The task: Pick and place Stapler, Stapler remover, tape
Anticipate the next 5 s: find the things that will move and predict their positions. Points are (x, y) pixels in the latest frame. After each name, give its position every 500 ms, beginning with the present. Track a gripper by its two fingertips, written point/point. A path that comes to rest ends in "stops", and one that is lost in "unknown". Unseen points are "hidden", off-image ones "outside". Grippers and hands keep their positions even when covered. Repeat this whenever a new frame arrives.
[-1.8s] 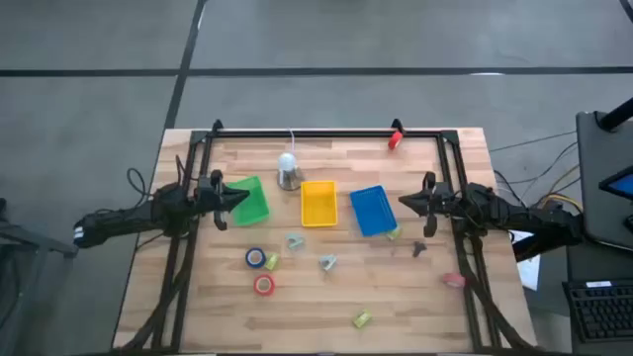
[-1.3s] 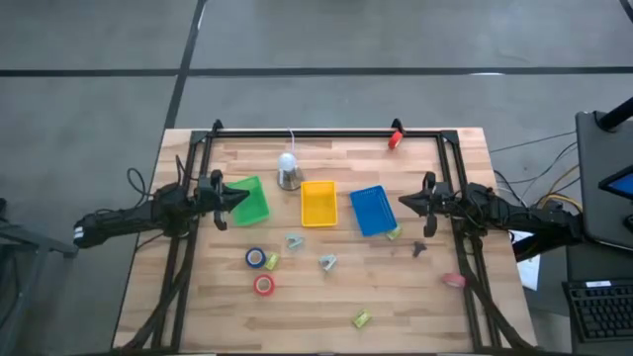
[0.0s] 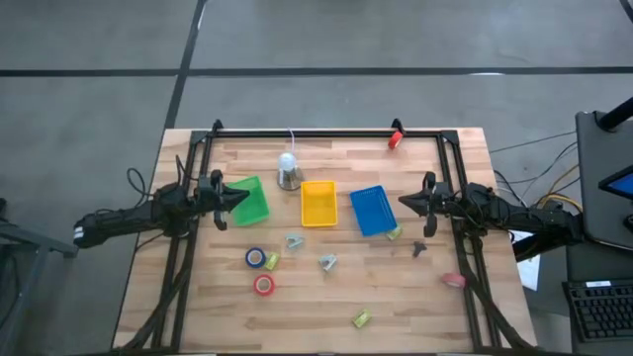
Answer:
robot's right gripper: (398, 199)/(398, 199) (399, 198)/(399, 198) (417, 174)/(416, 174) (398, 206)/(398, 206) (415, 228)/(424, 231) (419, 255)/(431, 254) (423, 255)/(433, 247) (422, 257)/(428, 247) (420, 253)/(424, 247) (418, 252)/(419, 250) (413, 251)/(413, 251)

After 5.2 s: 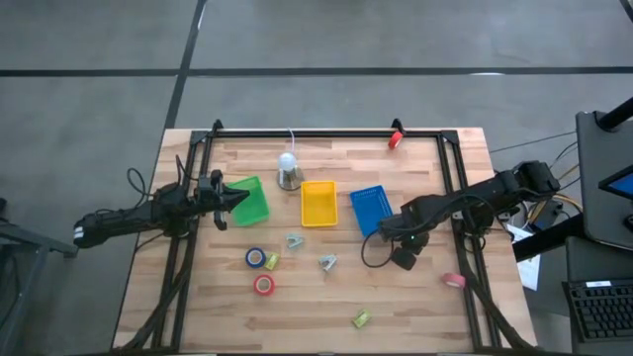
robot's right gripper: (412, 252)/(412, 252) (404, 254)/(404, 254) (383, 237)/(383, 237) (368, 207)/(368, 207) (367, 201)/(367, 201) (367, 204)/(367, 204) (363, 204)/(368, 203) (386, 224)/(391, 220) (422, 268)/(426, 258) (446, 282)/(451, 262) (453, 285)/(458, 267)

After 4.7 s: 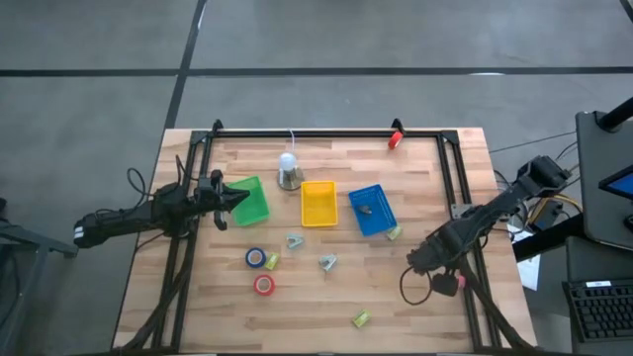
pink tape roll: (454, 281) (452, 282) (449, 284) (447, 286) (381, 231) (327, 188) (322, 194) (318, 200) stops
robot's right gripper: (452, 285)/(457, 266) (453, 286)/(456, 268) (453, 284)/(454, 277) (440, 287)/(443, 280) (371, 232)/(375, 229) (320, 191)/(325, 189) (313, 199)/(318, 197) (314, 190)/(320, 189) (315, 187)/(323, 185) (352, 162)/(361, 160) (385, 140)/(402, 144)

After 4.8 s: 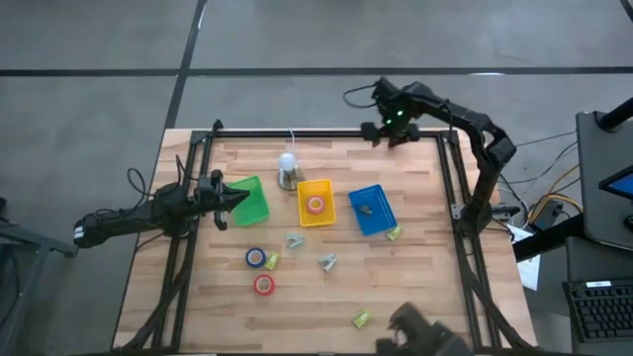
red tape roll: (395, 140) (395, 140) (395, 140) (392, 141) (381, 146) (350, 171) (319, 196) (313, 201) (315, 202) (318, 202) (320, 201)
robot's right gripper: (373, 147)/(387, 148) (387, 138)/(403, 142) (388, 139)/(401, 141) (393, 140)/(397, 140) (376, 146)/(380, 145) (335, 178)/(338, 177) (317, 197)/(321, 196) (312, 202)/(316, 200) (314, 203)/(322, 200) (315, 191)/(323, 188) (310, 198)/(316, 194)

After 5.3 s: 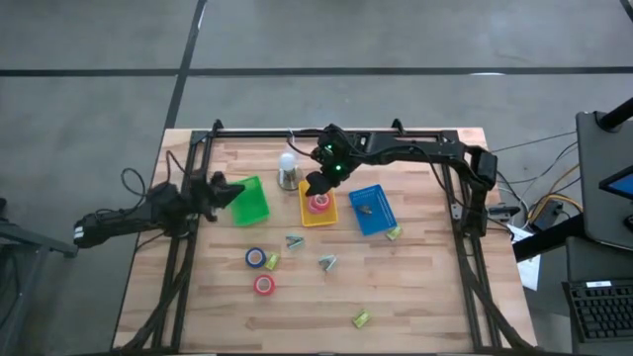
blue tape roll: (255, 258) (255, 258) (255, 258) (255, 258) (255, 258) (257, 253) (280, 226) (308, 200) (313, 202) (318, 205) (317, 210)
robot's left gripper: (246, 188)/(246, 188) (250, 198)/(250, 198) (251, 226)/(253, 231) (255, 243)/(257, 253) (262, 244)/(260, 256) (261, 250)/(260, 253) (285, 205)/(286, 209) (310, 192)/(312, 195) (317, 194)/(319, 199) (317, 198)/(321, 209) (301, 219)/(302, 230)
robot's right gripper: (306, 196)/(312, 193) (306, 197)/(312, 194) (306, 199)/(312, 196) (325, 207)/(331, 204) (325, 205)/(330, 202) (325, 205)/(330, 202) (332, 198)/(337, 195) (352, 177)/(356, 174) (355, 175)/(358, 173) stops

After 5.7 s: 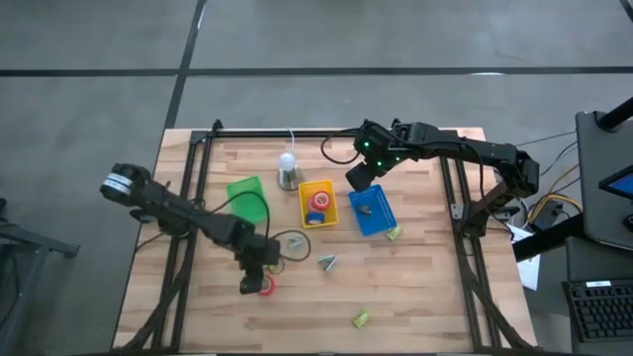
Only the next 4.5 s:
red tape roll: (264, 285) (264, 285) (267, 273) (293, 230) (313, 195) (310, 196) (303, 196) (304, 194) (308, 196) (312, 197)
robot's left gripper: (264, 275)/(263, 286) (264, 274)/(264, 283) (272, 262)/(271, 265) (301, 200)/(302, 202) (311, 187)/(313, 189) (308, 186)/(310, 188) (297, 193)/(299, 194) (301, 192)/(303, 192) (304, 192)/(306, 193) (306, 200)/(312, 203)

